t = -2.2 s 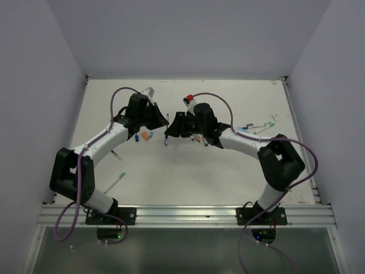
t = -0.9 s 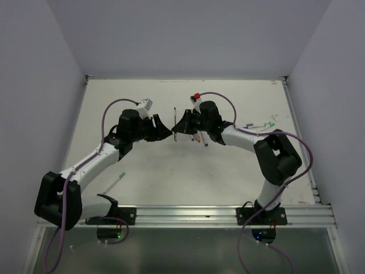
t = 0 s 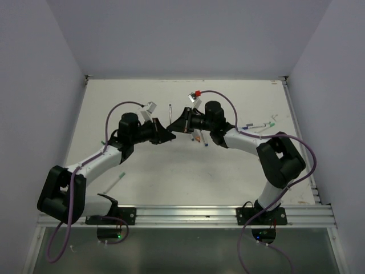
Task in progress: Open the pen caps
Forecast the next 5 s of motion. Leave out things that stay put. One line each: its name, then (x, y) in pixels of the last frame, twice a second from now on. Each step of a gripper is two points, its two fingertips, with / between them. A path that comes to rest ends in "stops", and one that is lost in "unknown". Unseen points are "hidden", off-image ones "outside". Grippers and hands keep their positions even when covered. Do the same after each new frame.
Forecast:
blue ballpoint pen: (171, 122) (175, 119) (190, 108) (204, 117) (212, 128) (210, 133) (209, 134) (210, 134) hidden hidden hidden
clear cap with blue clip: (171, 137) (172, 138) hidden hidden hidden hidden (132, 142) stops
robot's left gripper: (175, 136)/(175, 136) (177, 136)/(177, 136) (170, 143)/(171, 143) (136, 135)/(136, 135) (131, 141)/(131, 141) (131, 142)/(135, 141) (127, 141)/(138, 138) (117, 137)/(131, 132) (106, 145)/(117, 139) (105, 153)/(113, 148) (108, 145)/(108, 145)
robot's right gripper: (167, 129)/(167, 129) (173, 127)/(173, 127) (184, 113)/(185, 114) (213, 130)/(214, 130) (211, 135)/(212, 135) (210, 138)/(211, 138) (207, 138)/(211, 138) (201, 136)/(205, 136) (188, 149)/(192, 148) stops

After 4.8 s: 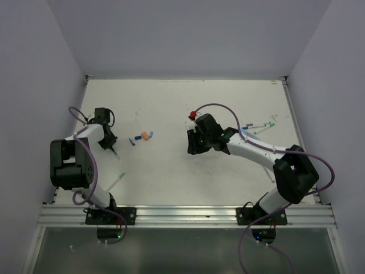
dark green pen: (112, 150) (114, 143) (148, 141) (162, 141) (166, 139) (170, 137) (173, 134) (174, 134) (175, 134) (182, 117) (190, 99)
clear pen cap: (118, 156) (118, 151) (146, 153) (159, 154) (163, 152) (167, 150) hidden hidden hidden hidden hidden
robot's left gripper: (108, 147)/(110, 145) (109, 143)/(109, 143) (153, 133)/(153, 133) (164, 138)/(164, 138) (166, 138)/(166, 138) (159, 137)/(171, 138) (165, 145)/(172, 147) (170, 148)/(174, 149) (173, 149)/(175, 149) (174, 148)/(175, 148) (173, 145)/(175, 146)
robot's right gripper: (188, 151)/(193, 150) (187, 150)/(192, 149) (175, 133)/(181, 132) (167, 127)/(173, 128) (164, 131)/(167, 132) (166, 133)/(166, 133) (172, 125)/(173, 125) (174, 125)/(175, 125) (175, 124)/(175, 124) (174, 123)/(175, 123) (175, 113)/(176, 113)

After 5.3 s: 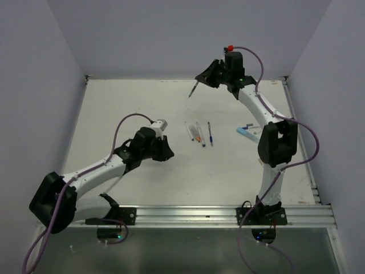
dark green pen: (195, 87) (206, 113) (215, 135) (214, 135) (210, 135) (212, 135) stops
robot's left gripper: (171, 153)/(173, 153) (137, 134)/(139, 134) (131, 141)/(133, 140) (130, 147)/(132, 146) (129, 143)/(134, 140) (127, 146)/(134, 141) (124, 155)/(131, 150) (119, 167)/(128, 157) (118, 177)/(128, 161) (117, 184)/(124, 165) (113, 184)/(119, 166)
robot's right gripper: (197, 79)/(197, 80) (213, 116)/(214, 117) (214, 129)/(215, 129) (212, 128)/(214, 129) (208, 126)/(213, 127) (202, 124)/(208, 125) (184, 141)/(190, 140) (182, 150)/(187, 149) (180, 147)/(185, 146) stops

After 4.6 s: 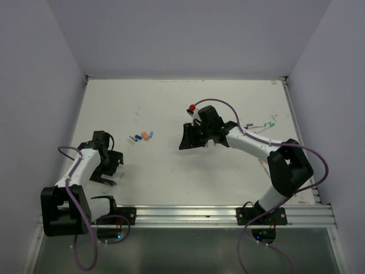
white marker with light green end: (115, 183) (115, 183) (114, 182) (113, 174) (118, 165) (142, 148) (161, 140) (167, 138) stops
light green cap: (122, 175) (122, 175) (122, 174) (123, 174) (125, 171) (145, 157) (162, 151) (166, 150) (167, 148) (167, 148) hidden
robot's left gripper: (115, 183)/(121, 165) (114, 185)/(120, 168) (115, 183)/(119, 171) (115, 176)/(116, 173) (116, 170)/(117, 169) (143, 147)/(145, 146) (164, 142)/(165, 142) (167, 142)/(168, 142) (165, 141)/(171, 141) (164, 144)/(169, 144) (166, 145)/(168, 145)
robot's right gripper: (180, 148)/(185, 147) (180, 148)/(185, 147) (180, 148)/(185, 147) (181, 147)/(186, 147) (182, 147)/(188, 146) (176, 137)/(182, 136) (169, 135)/(175, 135) (164, 131)/(170, 132) (163, 134)/(165, 134) stops

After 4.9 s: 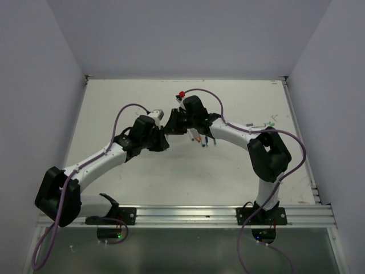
white marker with light green end: (167, 136) (167, 136) (165, 134) (169, 125) (180, 117) (179, 122) (177, 126) (174, 125) (172, 125) (172, 120) (180, 120)
light green cap: hidden hidden hidden (168, 136) (179, 127) hidden hidden hidden hidden hidden hidden
robot's left gripper: (166, 145)/(168, 145) (165, 144)/(166, 144) (167, 145)/(168, 145) (162, 142)/(164, 142) (160, 141)/(169, 142) (173, 139)/(184, 142) (176, 139)/(181, 140) (175, 138)/(176, 138) (174, 136)/(176, 136) (171, 132)/(172, 132) (165, 141)/(166, 141)
robot's right gripper: (163, 132)/(164, 132) (164, 130)/(166, 131) (161, 130)/(162, 130) (166, 121)/(167, 121) (178, 111)/(180, 111) (173, 120)/(175, 120) (171, 121)/(173, 121) (169, 119)/(170, 120) (166, 120)/(168, 120) (168, 114)/(170, 115) (178, 116)/(180, 116)

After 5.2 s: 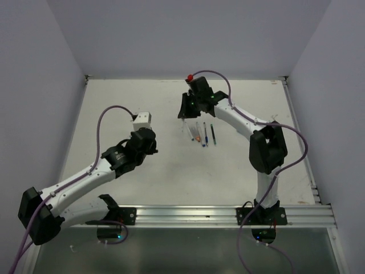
white marker with light green end: (183, 120) (183, 130) stops
robot's left gripper: (152, 141)/(153, 141) (132, 151)/(133, 151) (125, 150)/(126, 150) (125, 145)/(127, 144) (125, 145)/(129, 142) (122, 148)/(132, 141) (145, 141)/(159, 138) (152, 144)/(165, 142) stops
robot's right gripper: (179, 117)/(181, 117) (180, 129)/(182, 129) (182, 131)/(184, 131) (181, 131)/(186, 130) (181, 128)/(186, 127) (199, 114)/(205, 115) (242, 121)/(250, 125) (259, 124)/(266, 128) (259, 128)/(265, 132) (259, 131)/(263, 134) (261, 135)/(262, 136)

